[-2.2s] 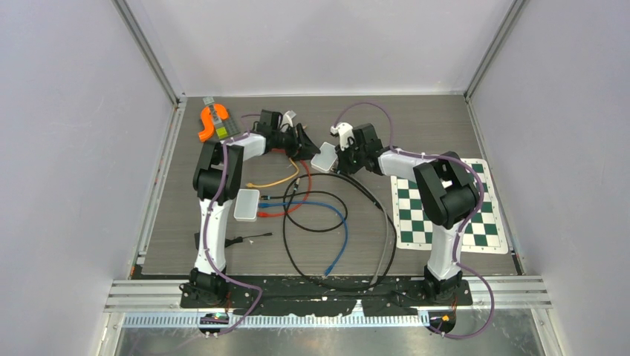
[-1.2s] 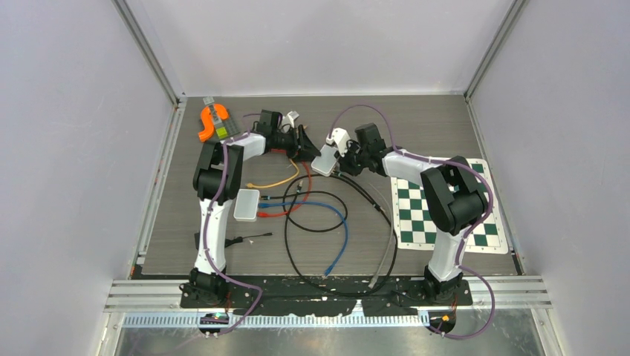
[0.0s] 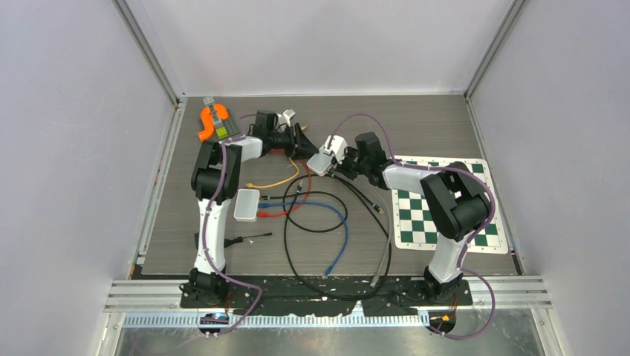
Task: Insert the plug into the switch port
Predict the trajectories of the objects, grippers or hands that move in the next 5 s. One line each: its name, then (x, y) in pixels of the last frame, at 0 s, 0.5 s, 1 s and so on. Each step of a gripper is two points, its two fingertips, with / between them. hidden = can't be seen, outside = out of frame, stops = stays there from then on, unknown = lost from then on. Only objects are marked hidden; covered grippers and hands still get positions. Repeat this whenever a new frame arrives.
small white network switch: (320, 162) (319, 162) (318, 158) (319, 158) (318, 158) (317, 156) (317, 154) (319, 149) (323, 135) stops
grey ethernet cable: (376, 219) (376, 217) (375, 213) (375, 212) (375, 212) (374, 211) (373, 210) (372, 209) (370, 205) (375, 205) (376, 205)
robot's left gripper: (317, 156)/(321, 151) (315, 158)/(318, 154) (315, 157)/(319, 153) (317, 158)/(320, 155) (317, 158)/(321, 154) (317, 156)/(320, 153) (316, 155)/(320, 151) (313, 147)/(320, 143) (322, 150)/(329, 145) (310, 144)/(318, 139) (312, 143)/(319, 137)
robot's right gripper: (335, 168)/(336, 166) (333, 166)/(334, 164) (331, 158)/(332, 156) (332, 160)/(333, 159) (331, 161)/(332, 159) (330, 159)/(331, 158) (329, 158)/(330, 156) (332, 159)/(333, 157) (332, 145)/(333, 143) (342, 142)/(343, 141) (340, 145)/(341, 143)

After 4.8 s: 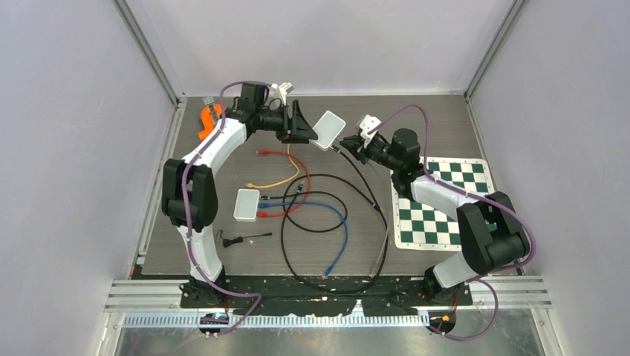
small white network switch: (328, 130) (324, 132) (320, 133) (318, 131) (321, 129) (335, 120) (346, 127) (341, 140) (336, 146) stops
grey ethernet cable: (376, 205) (376, 205) (378, 201) (380, 195) (382, 195) (385, 193) (384, 198) (377, 207) (373, 212) stops
robot's left gripper: (309, 141)/(317, 136) (322, 145)/(324, 143) (320, 136)/(320, 133) (319, 144)/(319, 140) (327, 163)/(327, 155) (315, 167)/(319, 158) (282, 157)/(302, 154) (244, 169)/(263, 156) (243, 174)/(262, 160) (221, 171)/(244, 157) (261, 180)/(284, 179)
robot's right gripper: (342, 141)/(343, 139) (338, 148)/(339, 146) (334, 134)/(335, 132) (334, 142)/(335, 140) (337, 139)/(337, 137) (351, 129)/(352, 127) (361, 140)/(363, 139) (353, 144)/(354, 143) (346, 152)/(348, 151) (348, 155)/(359, 148) (341, 179)/(352, 172)

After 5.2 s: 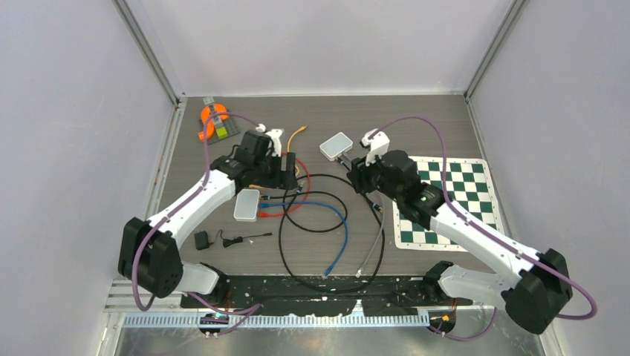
robot's left gripper: (274, 181)/(296, 184) (291, 191)/(309, 196) (291, 182)/(309, 185) (254, 170)/(280, 171) (236, 180)/(262, 178) (234, 187)/(259, 186) (232, 190)/(258, 190) (218, 199)/(245, 189) (219, 204)/(243, 190) (229, 201)/(250, 187) (238, 183)/(254, 169)
robot's right gripper: (348, 175)/(360, 168) (361, 190)/(373, 185) (359, 189)/(372, 185) (345, 185)/(356, 179) (330, 174)/(338, 168) (319, 159)/(327, 154) (310, 159)/(318, 155) (285, 174)/(290, 164) (274, 190)/(276, 180) (271, 181)/(271, 180) (279, 167)/(279, 166)

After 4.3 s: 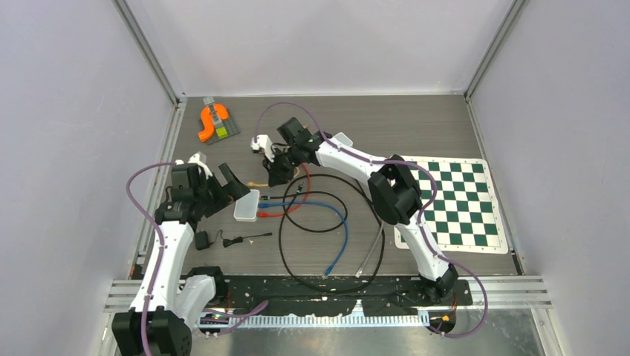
yellow ethernet cable: (283, 166) (286, 168) (289, 169) (287, 170) (286, 172) (285, 174) (289, 174) (287, 165) (287, 154) (290, 141) (290, 130)
robot's left gripper: (225, 203)/(248, 189) (235, 192)/(253, 178) (243, 167)/(254, 153) (254, 156)/(260, 144) (261, 153)/(264, 145) (263, 152)/(263, 151) (265, 158)/(265, 157) (263, 159)/(264, 158) (257, 166)/(265, 154) (243, 168)/(256, 157) (241, 172)/(256, 162)
robot's right gripper: (271, 184)/(271, 183) (274, 169)/(274, 168) (287, 173)/(288, 172) (289, 174)/(289, 174) (289, 177)/(289, 177) (287, 180)/(288, 177) (269, 175)/(275, 164) (267, 168)/(269, 166) (272, 156)/(272, 155) (279, 112)/(280, 111) (294, 89)/(295, 88)

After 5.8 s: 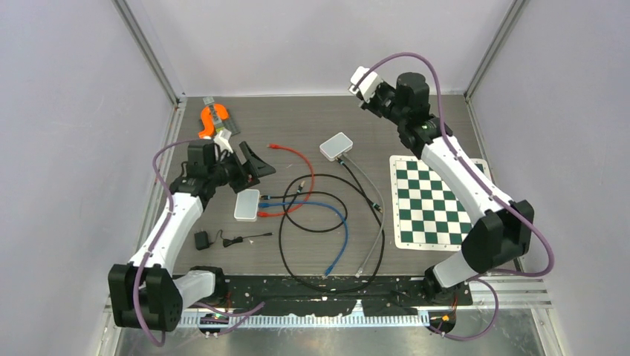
small white network switch: (336, 147) (336, 147) (336, 147) (327, 151) (318, 156) stops
yellow ethernet cable: hidden (402, 117) (403, 115) (390, 119) (375, 121) (370, 125) (369, 131) stops
robot's left gripper: (259, 180)/(273, 169) (261, 182)/(276, 170) (263, 177)/(277, 164) (259, 174)/(272, 161) (262, 179)/(274, 166) (272, 160)/(284, 148) (293, 144)/(304, 134) (304, 156)/(314, 147) stops
robot's right gripper: (366, 91)/(367, 90) (372, 127)/(372, 126) (369, 134)/(369, 133) (355, 140)/(355, 140) (334, 145)/(334, 144) (344, 145)/(345, 144) (344, 154)/(344, 153) (340, 154)/(340, 153) (341, 161)/(341, 160) (338, 159)/(339, 158) (333, 159)/(334, 158)

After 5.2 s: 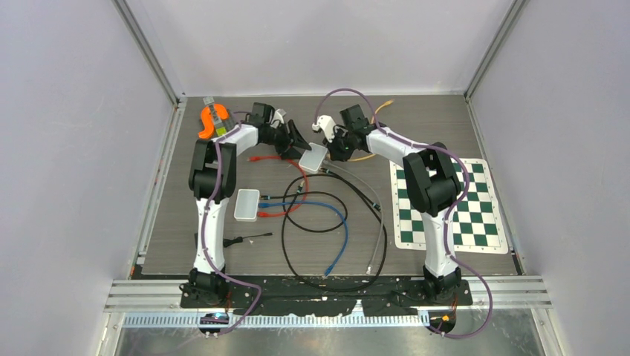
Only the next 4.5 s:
yellow ethernet cable: (367, 134) (363, 133) (360, 133) (355, 133) (342, 137) (331, 141) (332, 142) (334, 138) (336, 129) (345, 119)
robot's left gripper: (304, 157)/(312, 149) (302, 157)/(310, 149) (294, 160)/(304, 152) (294, 156)/(304, 147) (311, 147)/(314, 136) (314, 144)/(314, 134) (313, 143)/(314, 142) (313, 151)/(314, 150) (310, 156)/(313, 151) (290, 150)/(301, 140)
robot's right gripper: (332, 158)/(332, 157) (326, 155)/(327, 154) (328, 156)/(328, 155) (333, 153)/(333, 152) (319, 146)/(319, 145) (318, 148)/(318, 147) (317, 150)/(318, 148) (318, 158)/(321, 151) (319, 158)/(319, 156) (338, 153)/(339, 151)

